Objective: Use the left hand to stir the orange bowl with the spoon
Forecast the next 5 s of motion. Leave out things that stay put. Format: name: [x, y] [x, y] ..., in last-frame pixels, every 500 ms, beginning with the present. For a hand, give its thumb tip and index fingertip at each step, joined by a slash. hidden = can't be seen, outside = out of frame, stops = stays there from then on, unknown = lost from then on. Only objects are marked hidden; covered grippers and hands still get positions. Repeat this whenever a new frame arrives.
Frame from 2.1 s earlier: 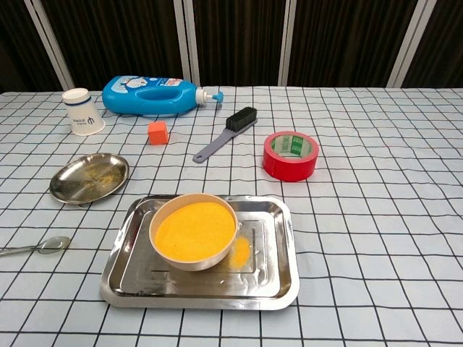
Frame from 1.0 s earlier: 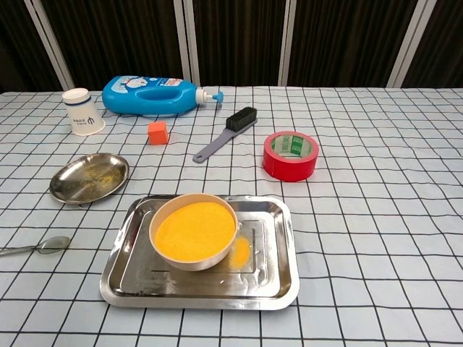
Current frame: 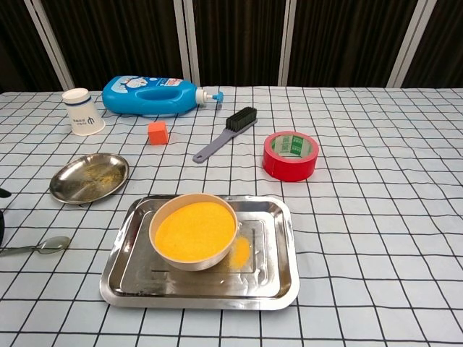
clear plastic spoon: [33, 248] [33, 248] [30, 250] [33, 249] [49, 218] [84, 180] [131, 181] [162, 213] [168, 220] stops
left robot hand: [0, 258]/[0, 244] [0, 259]/[2, 249] [0, 260]/[1, 250] [0, 256]/[3, 247] [15, 209]/[19, 202] [55, 167]/[59, 160] [103, 171]/[109, 156] [134, 215]/[145, 179] [104, 193]/[130, 129] [93, 189]/[106, 156] [119, 207]/[127, 193]

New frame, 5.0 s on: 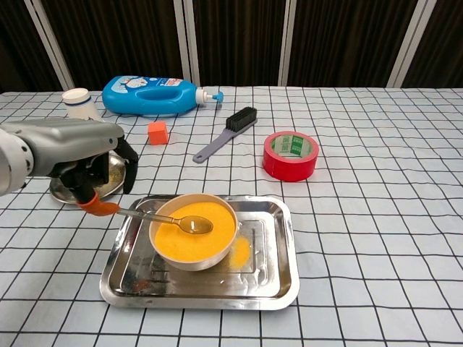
clear plastic spoon: [168, 220] [168, 220] [168, 220] [168, 220] [168, 220] [168, 220] [166, 206] [169, 182] [180, 173] [186, 177] [185, 179]
left robot hand: [119, 207]/[127, 193] [132, 215]/[139, 201] [138, 220]/[143, 210] [142, 220]/[146, 211] [143, 221]/[146, 213] [143, 220]/[147, 213] [143, 202]/[146, 196] [149, 168]/[154, 163] [168, 149]/[177, 144] [178, 158]/[190, 154] [179, 163]/[190, 158]

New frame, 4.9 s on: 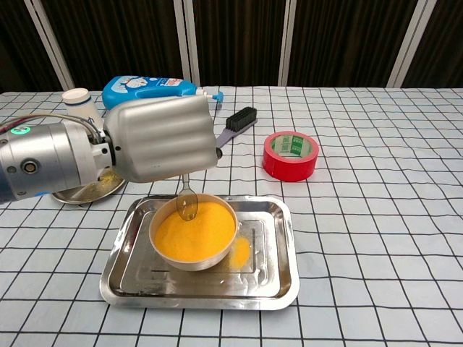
clear plastic spoon: [186, 180] [190, 184] [206, 202] [197, 187] [187, 178] [197, 189] [203, 187] [189, 177] [205, 199] [195, 200] [177, 184]
left robot hand: [179, 163]/[191, 159] [185, 170]/[197, 166] [201, 187]/[214, 183] [191, 173]/[203, 168] [180, 163]/[193, 158] [190, 174]/[203, 169] [194, 168]/[206, 163] [180, 156]/[192, 152] [198, 179]/[210, 174] [187, 182]/[199, 177] [168, 166]/[180, 160]

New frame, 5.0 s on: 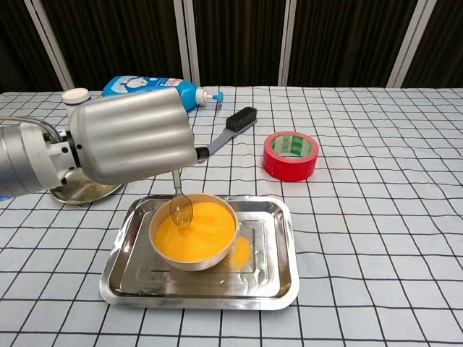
clear plastic spoon: [177, 184] [197, 188] [194, 195] [182, 188] [174, 170] [180, 195] [200, 192] [180, 181] [184, 167] [191, 171] [185, 179]
left robot hand: [168, 166]/[180, 160] [186, 166]/[199, 161] [185, 175]/[197, 170] [174, 173]/[184, 166] [166, 148]/[178, 143] [173, 179]/[185, 174] [193, 175]/[204, 170] [172, 161]/[185, 156] [175, 145]/[187, 140] [183, 155]/[196, 150] [179, 164]/[191, 159]

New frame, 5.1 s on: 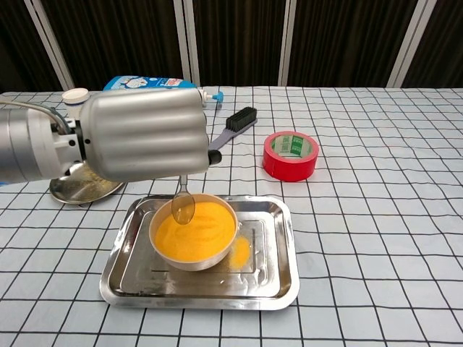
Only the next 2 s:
clear plastic spoon: [183, 181] [154, 145] [81, 148] [60, 164] [55, 180]
left robot hand: [177, 166]/[189, 160] [136, 124]/[142, 121] [61, 141]/[64, 135] [43, 163]/[44, 155] [41, 177]/[42, 160]

